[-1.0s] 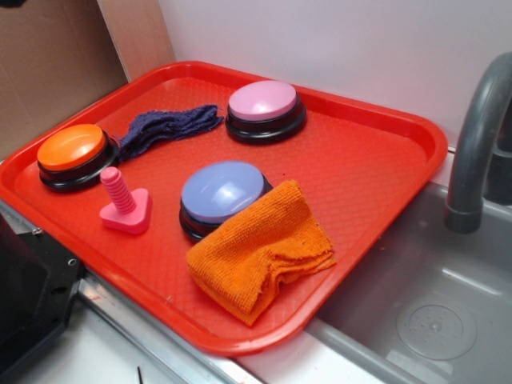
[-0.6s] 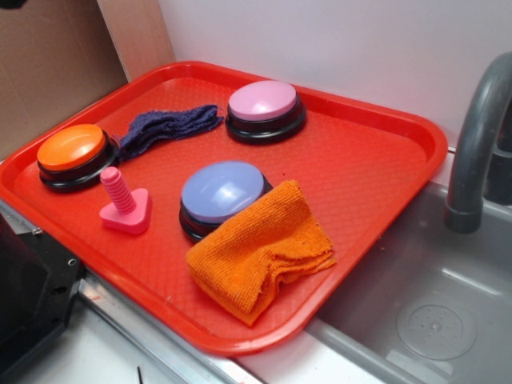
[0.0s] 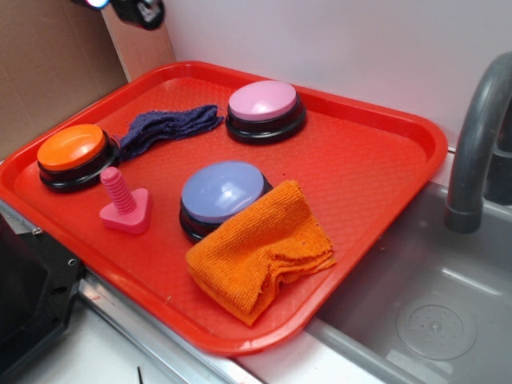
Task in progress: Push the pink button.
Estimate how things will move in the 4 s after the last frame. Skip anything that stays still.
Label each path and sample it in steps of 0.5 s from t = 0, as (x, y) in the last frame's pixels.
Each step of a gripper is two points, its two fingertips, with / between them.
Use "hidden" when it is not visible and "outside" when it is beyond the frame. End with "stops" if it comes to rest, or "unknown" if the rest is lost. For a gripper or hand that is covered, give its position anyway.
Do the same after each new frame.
robot's right gripper: (109, 6)/(152, 19) (184, 60)/(224, 82) (207, 76)/(244, 97) (222, 89)/(258, 110) (225, 94)/(261, 115) (207, 77)/(244, 98) (202, 68)/(240, 89) (201, 58)/(238, 78) (192, 44)/(231, 63)

